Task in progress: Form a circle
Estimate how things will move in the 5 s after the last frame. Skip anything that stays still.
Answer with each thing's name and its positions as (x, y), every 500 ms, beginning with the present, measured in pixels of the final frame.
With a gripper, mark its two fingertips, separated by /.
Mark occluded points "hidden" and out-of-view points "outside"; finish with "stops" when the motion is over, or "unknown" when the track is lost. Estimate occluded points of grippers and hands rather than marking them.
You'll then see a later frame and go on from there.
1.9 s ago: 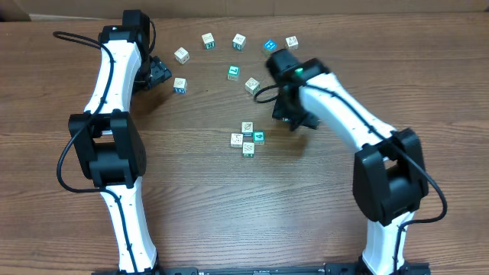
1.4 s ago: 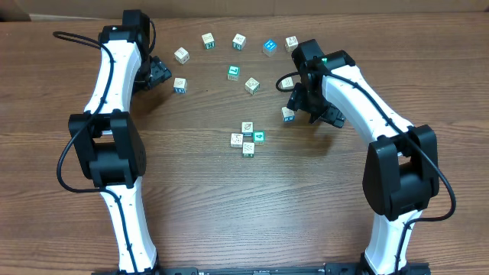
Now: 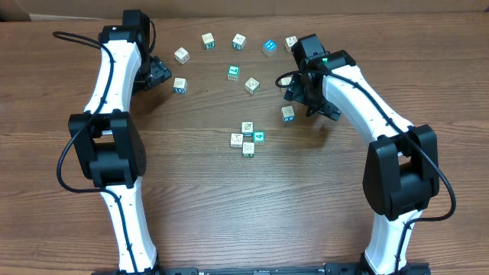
robot's left gripper: (130, 102)/(158, 84) (130, 102)/(158, 84) (130, 102)/(158, 84) (130, 102)/(158, 84) (130, 102)/(158, 84) (116, 81)/(147, 58) (97, 89)/(133, 65) (120, 104)/(152, 82) (153, 115)/(188, 105) (163, 130)/(197, 123) (164, 136)/(198, 131)

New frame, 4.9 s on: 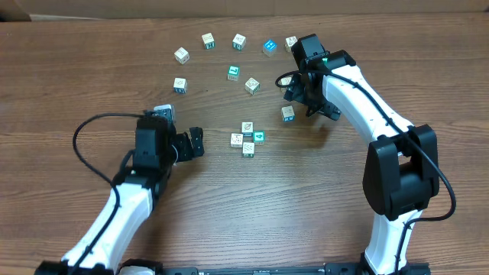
robot's left gripper: (164, 138)/(197, 133) (167, 140)/(201, 143) (163, 156)/(198, 161) (160, 163)/(196, 171) (151, 160)/(190, 167) stops

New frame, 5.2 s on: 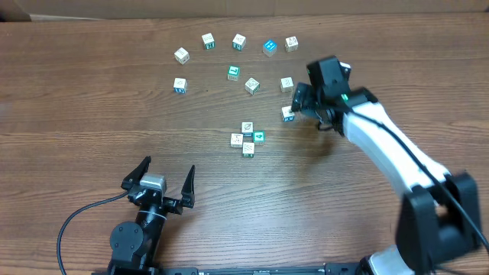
robot's right gripper: (302, 99)/(337, 108) (317, 118)/(351, 128) (317, 117)/(350, 127) (330, 130)/(362, 140) (330, 140)/(362, 145) (337, 148)/(369, 152) (340, 154)/(372, 157) (343, 155)/(375, 156) (347, 153)/(381, 152) stops

